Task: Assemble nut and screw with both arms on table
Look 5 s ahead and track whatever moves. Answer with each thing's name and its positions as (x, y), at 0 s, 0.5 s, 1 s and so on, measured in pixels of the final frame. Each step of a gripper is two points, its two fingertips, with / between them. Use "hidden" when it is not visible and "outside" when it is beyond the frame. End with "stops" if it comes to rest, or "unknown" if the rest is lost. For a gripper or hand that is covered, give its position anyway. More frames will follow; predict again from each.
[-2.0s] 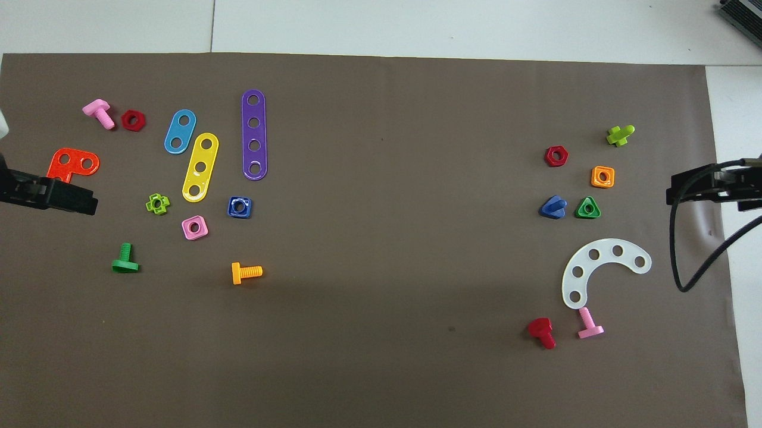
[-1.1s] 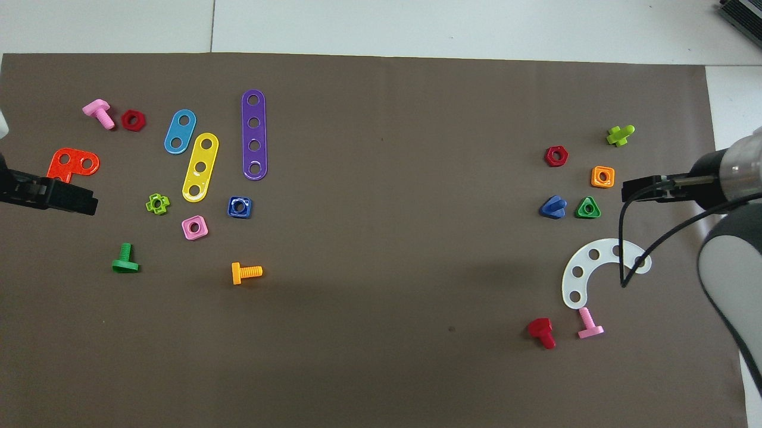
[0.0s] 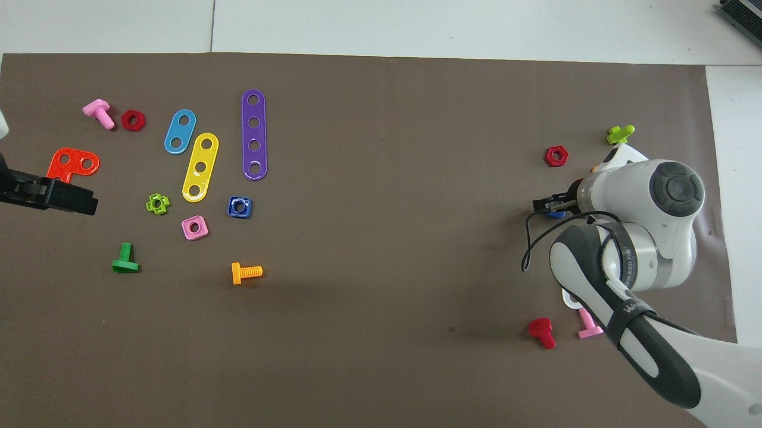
blue triangular-head screw: (552, 208) (554, 207) (555, 206) (550, 196) (541, 184) hidden hidden (375, 225) stops
blue square nut: (239, 207) (239, 207) (239, 207) (239, 207) (239, 207) (239, 207) (239, 207) (241, 208) (245, 198) (287, 191) (348, 202)
robot's left gripper: (87, 205)/(20, 195) (87, 205)/(20, 195) (87, 205)/(20, 195) (87, 204)/(20, 194) (120, 197)/(58, 187) (196, 201)/(147, 192) (248, 202)/(208, 196) (258, 205)/(223, 200) (249, 198)/(229, 196) (295, 181)/(274, 181) (353, 196)/(331, 196)
robot's right gripper: (575, 197)/(540, 204) (566, 200)/(546, 204) (560, 203)/(551, 205) (563, 193)/(554, 195) (498, 182)/(489, 182) (398, 216)/(389, 215) (382, 228)/(373, 227) (392, 225)/(363, 221) (485, 182)/(438, 169) (608, 171)/(555, 161) (699, 213)/(641, 207)

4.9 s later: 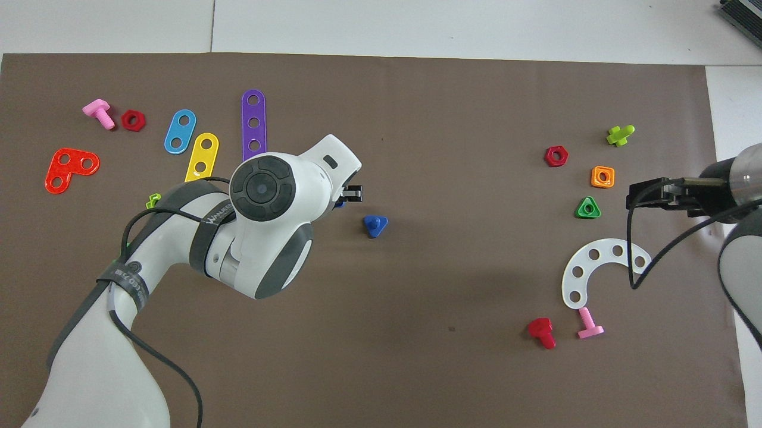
blue square nut: (341, 199) (371, 215) (376, 222) hidden hidden hidden (376, 224) stops
robot's left gripper: (342, 191)/(321, 191) (372, 203)/(350, 202) (382, 208)/(361, 207) (386, 214)/(364, 212) (385, 215)/(364, 214) (398, 216)/(356, 213) (359, 210)/(311, 205) (278, 206)/(226, 206) (175, 210)/(118, 205) (105, 186)/(39, 183) (76, 186)/(5, 182)
robot's right gripper: (687, 208)/(630, 202) (734, 204)/(669, 200) (731, 196)/(665, 194) (733, 195)/(666, 193) (726, 199)/(660, 198) stops

